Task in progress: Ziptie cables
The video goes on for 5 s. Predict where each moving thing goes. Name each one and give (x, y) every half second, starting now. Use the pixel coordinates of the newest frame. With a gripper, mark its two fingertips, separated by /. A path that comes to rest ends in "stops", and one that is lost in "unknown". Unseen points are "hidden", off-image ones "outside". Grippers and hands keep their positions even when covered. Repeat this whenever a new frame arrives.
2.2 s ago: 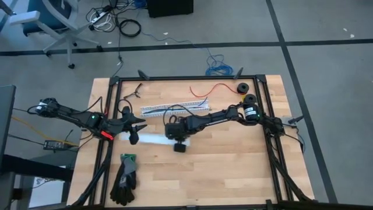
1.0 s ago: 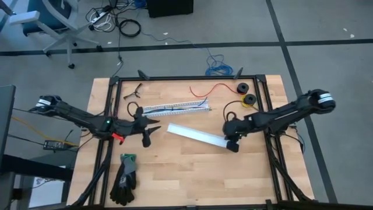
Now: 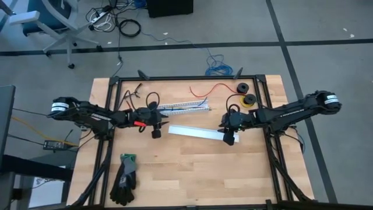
white flat duct cover: (204, 134) (204, 134) (205, 133) (206, 131) (204, 129) (202, 127) (201, 127) (202, 127) (203, 128) (205, 133) (202, 129)
robot's left gripper: (169, 117)/(169, 122) (169, 124)/(169, 129) (172, 120)/(172, 125) (173, 119)/(173, 124) (173, 120)/(173, 124) (172, 118)/(172, 123) (171, 119)/(171, 123) (177, 124)/(176, 129) (178, 129)/(178, 130) (176, 130)/(176, 130) (177, 127)/(177, 127)
robot's right gripper: (218, 130)/(218, 127) (214, 139)/(214, 136) (215, 142)/(216, 139) (216, 138)/(216, 138) (215, 137)/(215, 137) (213, 128)/(213, 128) (215, 132)/(215, 132) (224, 134)/(224, 134) (229, 136)/(229, 136) (231, 123)/(231, 123) (234, 114)/(234, 114)

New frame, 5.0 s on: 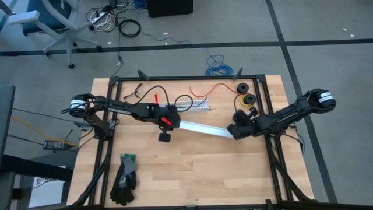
robot's left gripper: (177, 127)/(177, 127) (179, 122)/(179, 122) (178, 108)/(178, 108) (179, 120)/(179, 120) (174, 128)/(174, 128) (177, 123)/(177, 125) (175, 121)/(175, 125) (175, 121)/(175, 125) (175, 121)/(175, 125) (175, 120)/(175, 124) (171, 115)/(171, 119)
robot's right gripper: (234, 114)/(234, 114) (235, 112)/(235, 112) (231, 119)/(231, 119) (228, 128)/(228, 128) (239, 137)/(239, 137) (236, 141)/(236, 141) (232, 141)/(232, 140) (231, 138)/(231, 136) (231, 136)/(231, 134) (229, 137)/(229, 137) (226, 139)/(226, 139)

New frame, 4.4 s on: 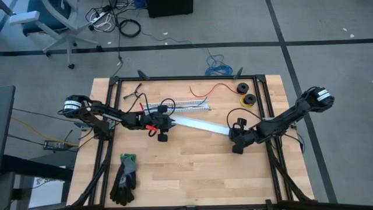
white flat duct cover: (202, 125) (200, 128) (198, 129) (193, 123) (191, 122) (191, 122) (191, 122) (191, 122) (191, 121) (193, 121) (194, 117)
robot's left gripper: (175, 121)/(175, 125) (173, 114)/(173, 118) (164, 117)/(164, 121) (160, 114)/(160, 117) (165, 112)/(166, 115) (156, 119)/(156, 122) stops
robot's right gripper: (230, 136)/(230, 136) (226, 139)/(226, 139) (226, 136)/(226, 136) (224, 126)/(224, 126) (220, 128)/(220, 128) (201, 129)/(201, 129) (172, 124)/(172, 123) (171, 124)/(171, 119) (175, 126)/(175, 123) (175, 127)/(175, 127) (180, 122)/(180, 122)

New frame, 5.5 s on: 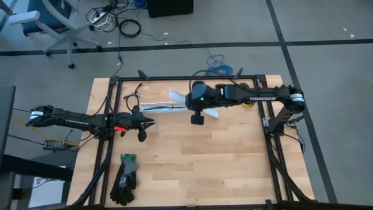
white flat duct cover: (194, 104) (197, 104) (199, 104) stops
robot's right gripper: (186, 105)/(186, 105) (188, 102)/(188, 102) (186, 108)/(186, 108) (186, 106)/(186, 106) (187, 108)/(186, 105) (204, 106)/(204, 104) (235, 112)/(236, 111) (234, 109)/(234, 109) (239, 105)/(239, 105) (235, 111)/(236, 108) (232, 108)/(234, 103)

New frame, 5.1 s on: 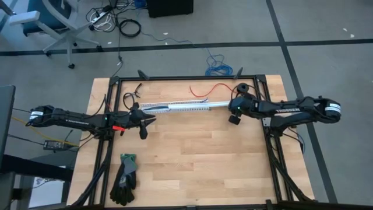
white flat duct cover: (202, 105) (202, 99) (206, 103) (217, 127) (220, 137) (218, 135) stops
robot's right gripper: (231, 107)/(232, 103) (223, 110)/(223, 110) (224, 131)/(224, 131) (237, 154)/(237, 154) (241, 164)/(241, 164) (237, 156)/(238, 156) (236, 157)/(237, 156) (238, 160)/(239, 158) (234, 156)/(235, 155) (232, 147)/(234, 146) (230, 129)/(233, 127)

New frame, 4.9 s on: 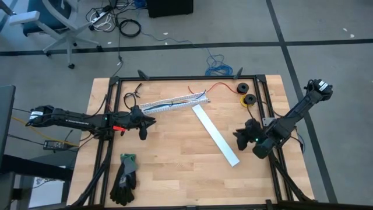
robot's left gripper: (155, 119)/(156, 122) (157, 120)/(158, 122) (161, 112)/(162, 115) (167, 105)/(170, 111) (165, 97)/(167, 102) (164, 98)/(166, 103) (163, 100)/(164, 105) (163, 101)/(165, 106) (164, 102)/(166, 107) stops
robot's right gripper: (233, 134)/(236, 131) (215, 124)/(218, 121) (203, 118)/(206, 114) (204, 109)/(207, 106) (202, 110)/(205, 106) (199, 108)/(205, 101) (195, 116)/(200, 109) (196, 115)/(202, 109) (193, 115)/(199, 109) (192, 117)/(198, 109) (192, 114)/(199, 106)

